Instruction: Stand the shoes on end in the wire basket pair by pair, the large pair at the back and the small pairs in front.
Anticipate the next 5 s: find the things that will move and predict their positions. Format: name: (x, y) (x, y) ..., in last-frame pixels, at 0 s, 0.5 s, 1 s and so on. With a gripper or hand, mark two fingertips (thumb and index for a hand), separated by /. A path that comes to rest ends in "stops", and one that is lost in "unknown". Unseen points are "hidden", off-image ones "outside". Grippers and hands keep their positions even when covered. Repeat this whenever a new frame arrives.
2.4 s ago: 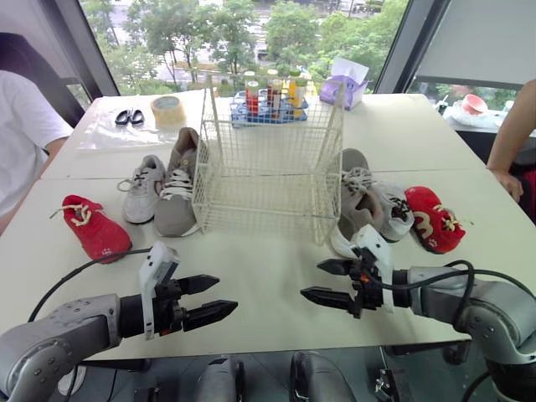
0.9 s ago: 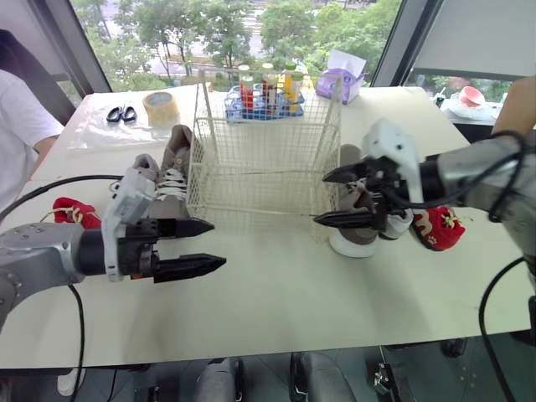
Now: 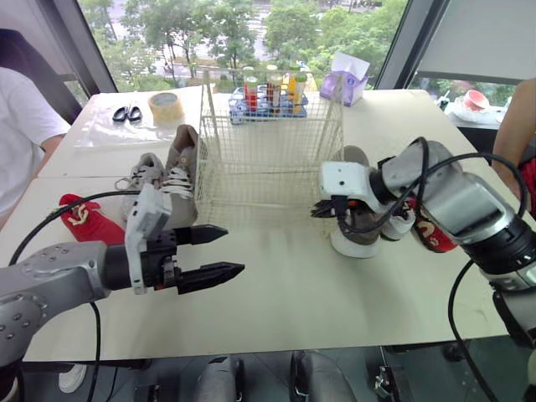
large gray sneaker: (356, 203) (352, 202) (356, 203) (352, 203) (349, 202) (349, 201) (386, 142) (451, 7) (243, 57) (228, 109) (226, 105)
left gripper: (245, 266)/(229, 232) (243, 265)/(227, 231) (245, 251)/(230, 225) (270, 262)/(253, 236) (282, 271)/(264, 244) (279, 274)/(261, 247) (278, 256)/(261, 231) (236, 151)/(224, 149) (123, 84)/(124, 66) (128, 57)/(117, 60) (147, 92)/(130, 90)
right gripper: (311, 214)/(314, 205) (307, 209)/(311, 201) (352, 96)/(371, 75) (352, 173)/(384, 162) (350, 217)/(385, 212) (351, 214)/(372, 209) (393, 163)/(406, 154) (477, 8)/(490, 0) (315, 62)/(322, 39) (291, 115)/(296, 93) (290, 110)/(294, 89)
human hand: outside (530, 194)/(528, 207) (513, 184)/(509, 193) (505, 183)/(509, 192) (508, 187)/(512, 197) (521, 197)/(518, 209) (523, 199)/(521, 212) (520, 191)/(518, 203) outside outside outside

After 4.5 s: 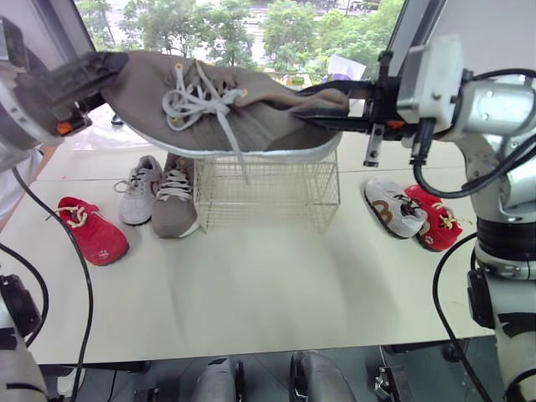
large gray sneaker: (228, 109) (226, 105) (223, 54) (250, 46) (247, 58) (249, 54) (251, 48) (255, 58) (257, 58) (262, 61) (267, 64)
left gripper: (128, 57)/(117, 60) (147, 92)/(130, 90) (137, 80)/(129, 87) (174, 83)/(166, 92) (174, 107)/(167, 114) (176, 103)/(170, 111) (178, 95)/(172, 103) (181, 107)/(174, 115) (180, 106)/(173, 114) (183, 110)/(176, 118) (187, 114)/(179, 122)
right gripper: (291, 115)/(296, 93) (290, 110)/(294, 89) (399, 15)/(407, 20) (313, 18)/(313, 50) (315, 3)/(313, 26) (285, 35)/(287, 52) (253, 71)/(260, 83) (269, 53)/(273, 64) (272, 57)/(277, 72) (277, 52)/(282, 65) (283, 47)/(288, 58)

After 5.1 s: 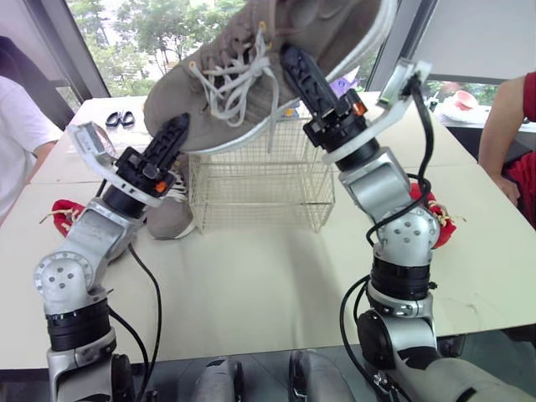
large gray sneaker: (268, 64) (282, 29) (328, 17) (307, 57) (305, 79) (309, 88) (307, 98) (314, 103) (312, 102) (317, 103) (322, 101)
large gray sneaker: (173, 186) (173, 186) (170, 186) (170, 183) (172, 183) (172, 183) (173, 185) (180, 182) (178, 182) (181, 178) (217, 103)
left gripper: (188, 115)/(180, 122) (209, 125)/(198, 128) (231, 163)/(198, 151) (237, 198)/(205, 184) (238, 188)/(207, 178) (221, 177)/(190, 169) (179, 147)/(150, 145) (173, 152)/(152, 147) (189, 172)/(174, 163) (189, 168)/(179, 162) (217, 96)/(209, 89)
right gripper: (284, 46)/(289, 57) (313, 0)/(320, 7) (356, 0)/(367, 0) (305, 47)/(322, 28) (304, 82)/(324, 48) (334, 82)/(351, 41) (373, 81)/(387, 35) (296, 216)/(302, 164) (291, 219)/(307, 172) (291, 212)/(308, 166) (299, 202)/(319, 156)

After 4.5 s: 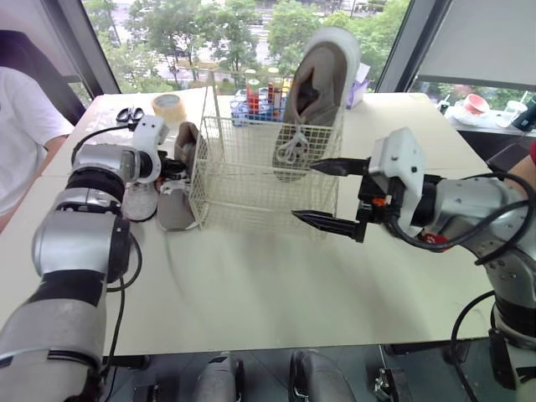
large gray sneaker: (317, 103) (322, 101) (326, 98) (328, 98) (328, 99) (328, 100) (323, 100) (316, 102) (314, 102) (314, 103) (311, 106)
large gray sneaker: (181, 178) (217, 103) (254, 28) (265, 19) (269, 27) (273, 35) (267, 62) (259, 71) (258, 85) (261, 96) (260, 99)
small white sneaker: hidden hidden (405, 209) (405, 210) (405, 210) (405, 210) (400, 209) (397, 207) stops
left gripper: (189, 168)/(179, 162) (217, 96)/(209, 89) (244, 24)/(239, 16) (254, 22)/(251, 8) (260, 37)/(260, 16) (266, 52)/(268, 23) (256, 77)/(260, 52) (249, 86)/(243, 71) (237, 98)/(216, 81) (238, 141)/(208, 115) (263, 223)/(236, 195)
right gripper: (291, 212)/(308, 166) (299, 202)/(319, 156) (307, 192)/(330, 147) (315, 180)/(341, 137) (323, 168)/(352, 127) (331, 156)/(363, 117) (329, 159)/(360, 122) (324, 163)/(354, 127) (321, 166)/(349, 131) (333, 180)/(362, 151) (364, 210)/(399, 195)

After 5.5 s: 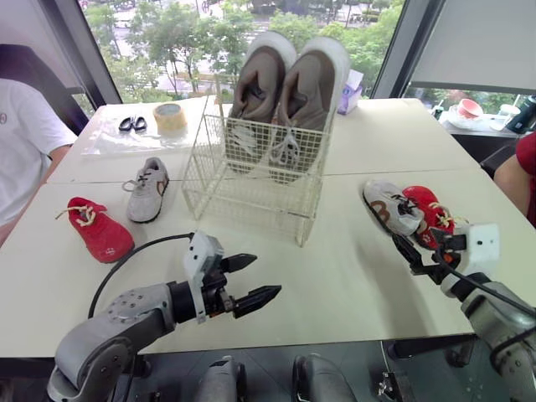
small white sneaker: (392, 209) (389, 205) (391, 200) (396, 165) (408, 35) (286, 38) (264, 74) (261, 75) (231, 35) (229, 31) (245, 51)
left gripper: (282, 287)/(258, 256) (281, 282)/(256, 253) (268, 272)/(243, 247) (221, 218)/(204, 204) (181, 92)/(169, 69) (200, 76)/(194, 60) (200, 48)/(189, 67) (217, 62)/(204, 75) (178, 36)/(172, 43) (174, 40)/(169, 45) (194, 65)/(185, 70)
right gripper: (392, 234)/(430, 229) (379, 226)/(412, 221) (379, 206)/(410, 201) (383, 168)/(412, 161) (372, 32)/(407, 31) (289, 77)/(337, 23) (285, 123)/(310, 70) (283, 126)/(307, 72) (290, 93)/(298, 88) (295, 50)/(296, 70) (299, 5)/(299, 32)

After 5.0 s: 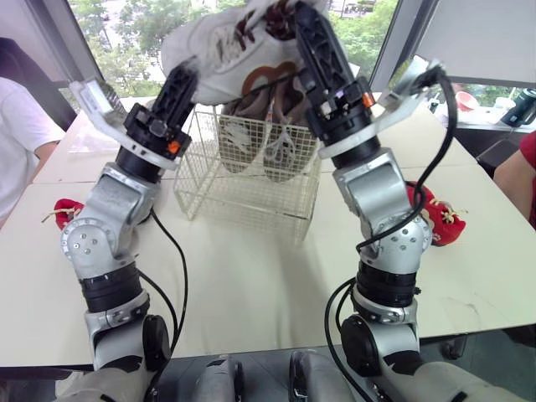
large gray sneaker: (306, 103) (306, 103) (307, 103) (309, 102) (311, 101) (310, 101) (319, 101) (316, 97) (319, 97) stops
large gray sneaker: (254, 97) (254, 97) (254, 97) (255, 97) (256, 96) (256, 96) (264, 94) (260, 90) (263, 91) stops
small white sneaker: (245, 50) (250, 55) (262, 76) (280, 113) (298, 149) (303, 159) (309, 158) stops
small white sneaker: (139, 190) (139, 190) (139, 190) (140, 189) (141, 188) (140, 189) (146, 187) (141, 185) (137, 132) (155, 35) (214, 46)
left gripper: (193, 64)/(184, 69) (206, 83)/(199, 84) (218, 111)/(207, 107) (227, 146)/(209, 139) (236, 182)/(210, 171) (198, 167)/(172, 160) (134, 137)/(121, 136) (145, 175)/(135, 169) (135, 138)/(131, 121) (147, 41)/(140, 21) (206, 49)/(199, 38)
right gripper: (299, 4)/(298, 32) (304, 20)/(304, 42) (306, 51)/(307, 59) (304, 97)/(309, 85) (302, 143)/(310, 110) (316, 151)/(329, 99) (288, 252)/(288, 201) (284, 243)/(293, 196) (287, 221)/(297, 175) (298, 196)/(306, 152) (296, 197)/(302, 155)

